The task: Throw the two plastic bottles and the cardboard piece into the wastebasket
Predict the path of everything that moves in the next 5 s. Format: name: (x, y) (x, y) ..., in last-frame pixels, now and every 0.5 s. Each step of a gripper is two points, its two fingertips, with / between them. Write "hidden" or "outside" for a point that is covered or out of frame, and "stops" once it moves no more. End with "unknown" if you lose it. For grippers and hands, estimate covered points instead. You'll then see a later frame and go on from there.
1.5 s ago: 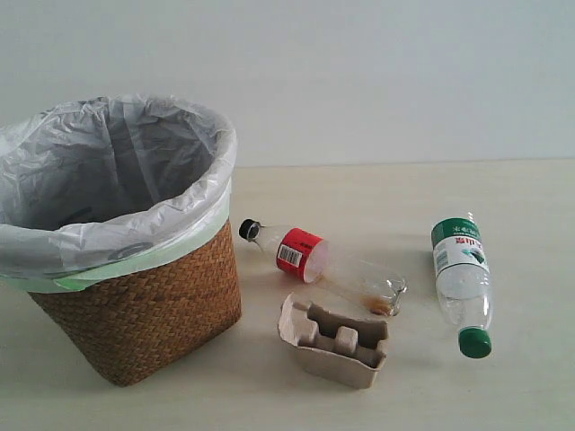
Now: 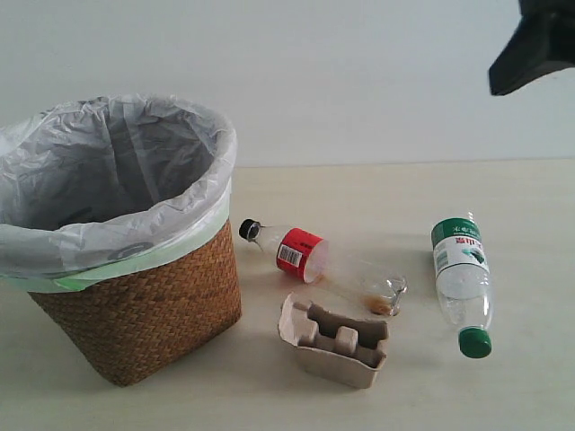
clear bottle with green label and cap: (462, 281) (462, 281) (462, 281) (462, 281) (459, 281) (499, 200) (562, 210) (429, 149) (236, 170) (139, 198) (170, 199)
robot's right gripper: (493, 82)/(573, 94) (451, 180)/(519, 187) (448, 227)/(510, 227) (430, 264)/(486, 265) (430, 288)/(475, 289) (460, 213)/(513, 211) (523, 254)/outside (504, 216)/(561, 217) (269, 21)/(333, 23) (362, 157)/(421, 137) (358, 311)/(395, 266)

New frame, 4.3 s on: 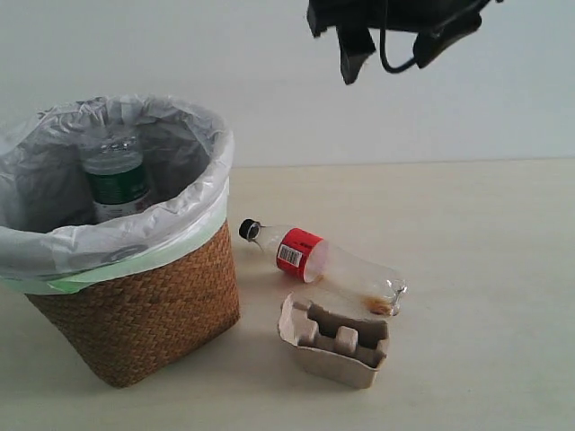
clear bottle with green label and cap: (119, 198) (169, 198) (171, 202) stops
cardboard tray piece: (333, 342) (333, 342) (333, 342) (333, 342) (334, 343) (330, 301) (422, 205) (567, 200) (490, 237) (71, 199) hidden
robot's right gripper: (350, 82)/(414, 67) (382, 253)/(429, 220) (329, 339)/(360, 289) (323, 363)/(351, 313) (328, 394)/(354, 344) (323, 350)/(341, 326) (387, 253)/(415, 237) (552, 245)/outside (517, 266)/(550, 265) outside/(212, 18) (291, 85)/(350, 61)

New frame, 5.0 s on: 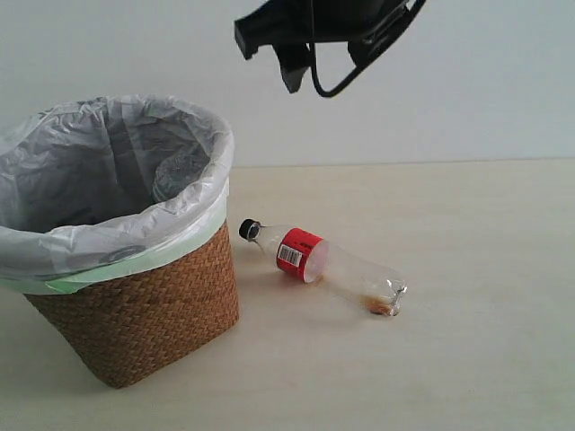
clear bottle with red label: (326, 268) (326, 268) (326, 268) (326, 269) (346, 265) (381, 257) (326, 186) (212, 73) (110, 92) (55, 186) (54, 186)
robot's right gripper: (291, 85)/(350, 61) (364, 214)/(408, 181) (351, 265)/(386, 230) (328, 286)/(359, 252) (331, 296)/(352, 272) (355, 265)/(385, 243) (432, 286)/(473, 267) (404, 173)/(447, 168) (153, 61)/(240, 69) (269, 103)/(339, 77) (387, 215)/(388, 214)

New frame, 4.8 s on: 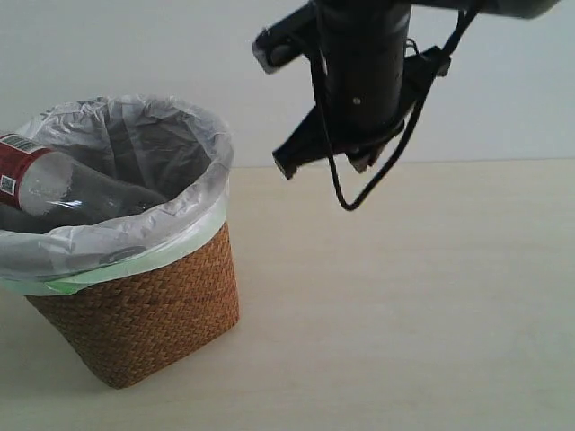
robot's right gripper: (353, 156)/(359, 152) (420, 243)/(421, 242) outside outside outside outside outside outside outside stops

